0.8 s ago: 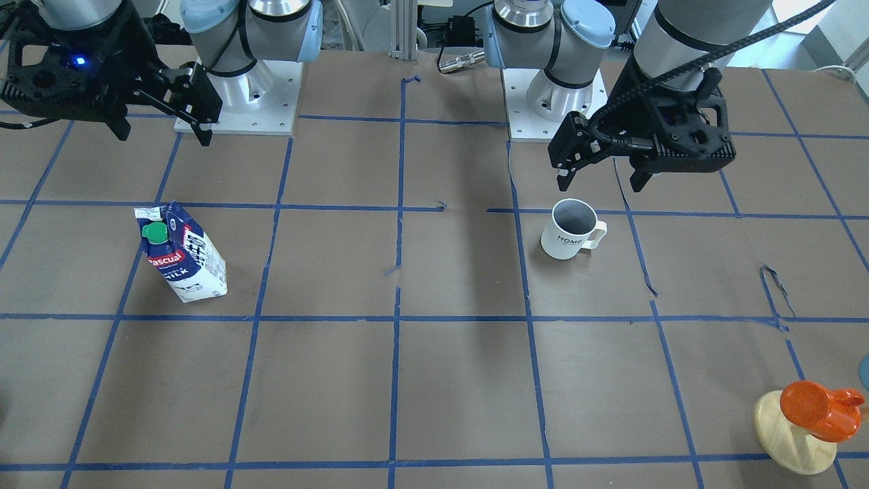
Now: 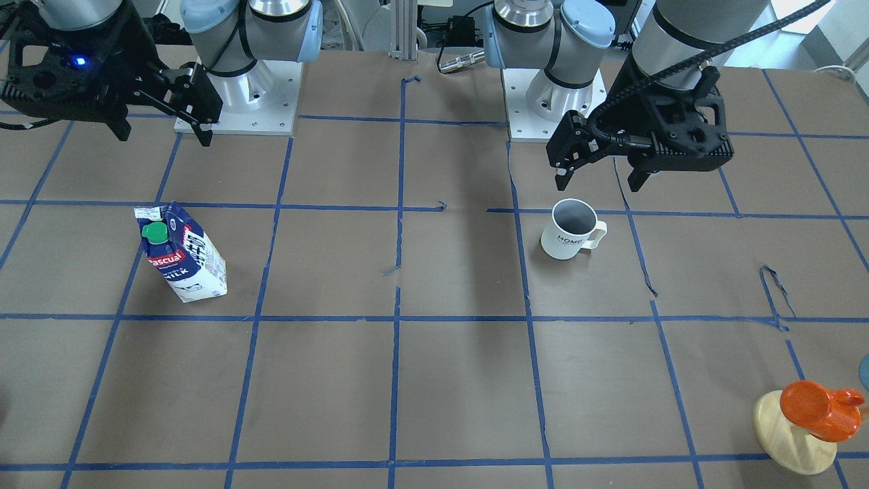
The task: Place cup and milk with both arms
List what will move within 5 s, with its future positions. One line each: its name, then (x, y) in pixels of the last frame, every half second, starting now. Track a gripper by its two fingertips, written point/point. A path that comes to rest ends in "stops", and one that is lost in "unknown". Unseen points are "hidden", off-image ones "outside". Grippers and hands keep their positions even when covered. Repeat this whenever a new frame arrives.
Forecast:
white mug: (572, 230) (572, 230) (572, 230) (572, 230) (572, 230) (573, 230) (573, 230) (574, 231) (516, 231) (455, 231) (402, 231)
robot's left gripper: (629, 185)/(563, 185) (633, 182)/(567, 182) (635, 181)/(569, 182) (642, 185)/(575, 188) (617, 217)/(562, 219) (587, 215)/(540, 214) (574, 221)/(541, 220) (558, 225)/(556, 225) (517, 226)/(514, 227) (417, 229)/(415, 230) (381, 225)/(378, 226)
robot's right gripper: (208, 145)/(134, 140) (208, 145)/(134, 140) (208, 145)/(134, 140) (208, 145)/(134, 140) (207, 146)/(133, 141) (206, 148)/(132, 143) (205, 150)/(132, 145) (196, 165)/(125, 159) (158, 204)/(90, 210) (180, 224)/(119, 235) (199, 223)/(142, 236)

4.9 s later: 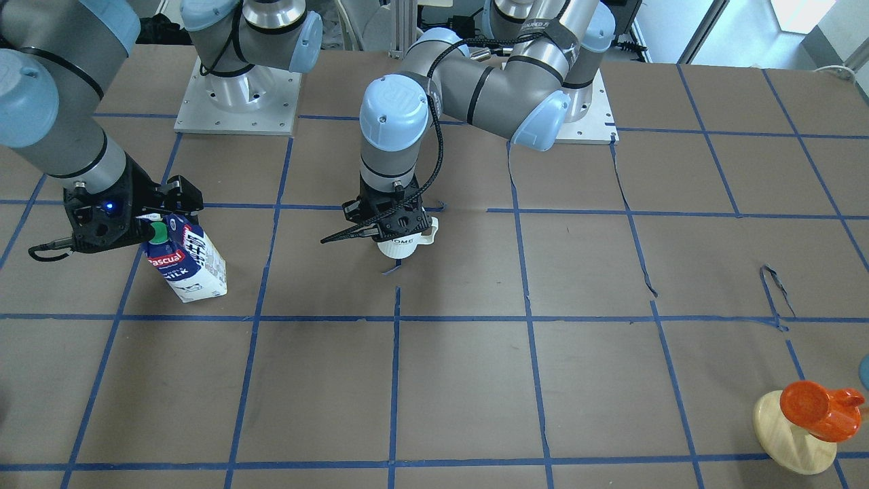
blue and white milk carton: (183, 254) (182, 256) (181, 257) (194, 260) (223, 265) (263, 261) (314, 248) (338, 238) stops
robot's left gripper: (382, 226)/(379, 226) (387, 222)/(361, 228) (436, 234)/(383, 247) (567, 224)/(502, 233) (627, 168)/(563, 174) (628, 167)/(565, 172) (631, 184)/(567, 186) stops
robot's right gripper: (197, 223)/(140, 236) (198, 228)/(143, 240) (185, 239)/(148, 246) (176, 244)/(152, 248) (203, 249)/(180, 250) (267, 244)/(245, 244) (321, 227)/(299, 228) (343, 217)/(322, 218) (350, 215)/(318, 217) (331, 211)/(271, 211) (272, 188)/(205, 183)

